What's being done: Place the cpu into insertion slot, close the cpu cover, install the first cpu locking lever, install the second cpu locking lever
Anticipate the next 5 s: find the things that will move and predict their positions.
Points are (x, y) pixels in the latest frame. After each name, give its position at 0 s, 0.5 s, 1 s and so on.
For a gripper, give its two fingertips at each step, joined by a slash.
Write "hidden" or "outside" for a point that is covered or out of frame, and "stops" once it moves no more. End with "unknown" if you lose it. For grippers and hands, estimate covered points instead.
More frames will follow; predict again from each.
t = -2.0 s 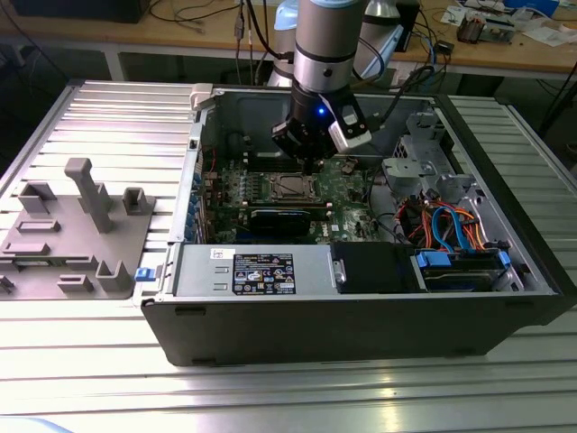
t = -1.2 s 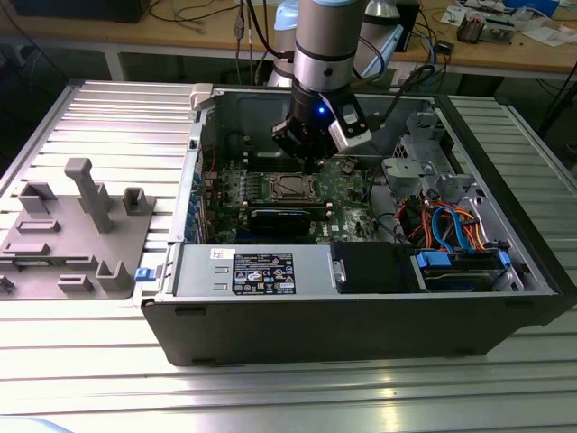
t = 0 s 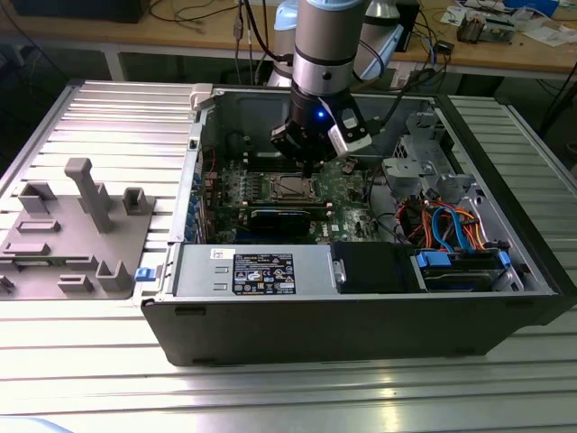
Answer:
gripper: (307, 178)/(307, 178) (307, 178)/(306, 178) (307, 178)/(306, 178) (307, 178)/(306, 178) (307, 180)/(306, 180) (303, 184)/(302, 184) (301, 187)/(301, 187) (300, 189)/(299, 189) (294, 190)/(294, 190) (289, 191)/(288, 191) (286, 194)/(286, 194)

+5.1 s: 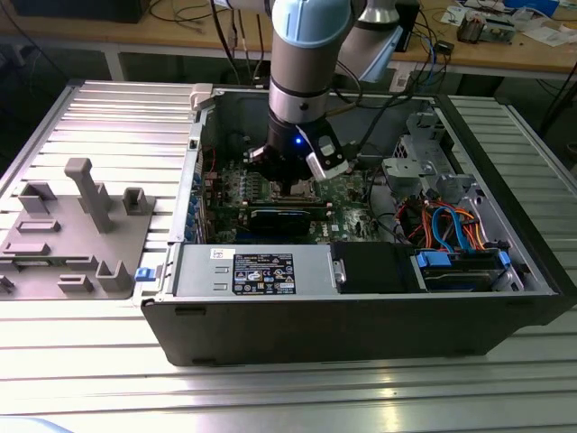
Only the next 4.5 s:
gripper: (286, 194)/(285, 194) (281, 197)/(281, 197) (279, 199)/(279, 199) (277, 199)/(276, 199) (275, 199)/(275, 199) (274, 200)/(274, 200) stops

